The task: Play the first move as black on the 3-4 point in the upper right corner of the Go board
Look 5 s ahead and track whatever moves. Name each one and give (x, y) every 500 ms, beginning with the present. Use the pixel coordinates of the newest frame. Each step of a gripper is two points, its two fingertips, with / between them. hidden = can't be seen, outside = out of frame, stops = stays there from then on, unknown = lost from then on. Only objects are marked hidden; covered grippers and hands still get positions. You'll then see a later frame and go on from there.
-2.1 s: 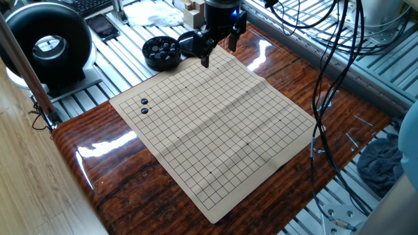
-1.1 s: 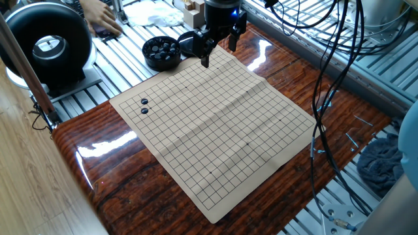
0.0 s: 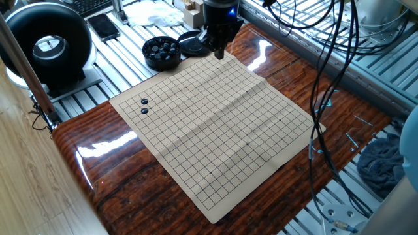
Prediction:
gripper: (219, 58)/(219, 58) (217, 59)/(217, 59) (213, 67)/(214, 67) (207, 64)/(208, 64) (194, 56)/(195, 56) (184, 48)/(184, 48) (178, 49)/(178, 49) (179, 55)/(180, 55) (178, 54)/(179, 54) (174, 51)/(177, 49) (167, 46)/(171, 44)

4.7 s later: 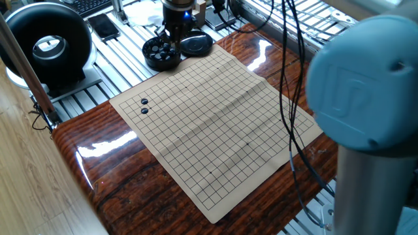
gripper: (173, 50)/(176, 48) (166, 46)/(170, 43) (165, 43)/(168, 39) (163, 42)/(166, 37) (165, 48)/(168, 44) (167, 50)/(170, 45) (169, 51)/(173, 46) (166, 47)/(170, 42) (162, 46)/(166, 42) (166, 52)/(170, 47) (167, 53)/(170, 49)

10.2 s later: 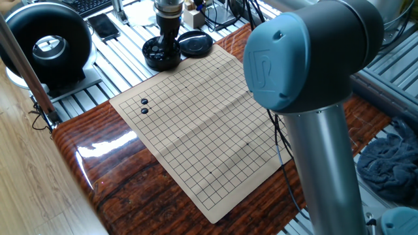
gripper: (166, 55)/(169, 51) (167, 57)/(170, 53) (168, 55)/(170, 52) (169, 52)/(170, 50) (165, 48)/(169, 43) (166, 46)/(169, 41) (169, 48)/(170, 43) (168, 47)/(171, 43) (166, 48)/(169, 43) (160, 51)/(164, 47) (156, 51)/(161, 48)

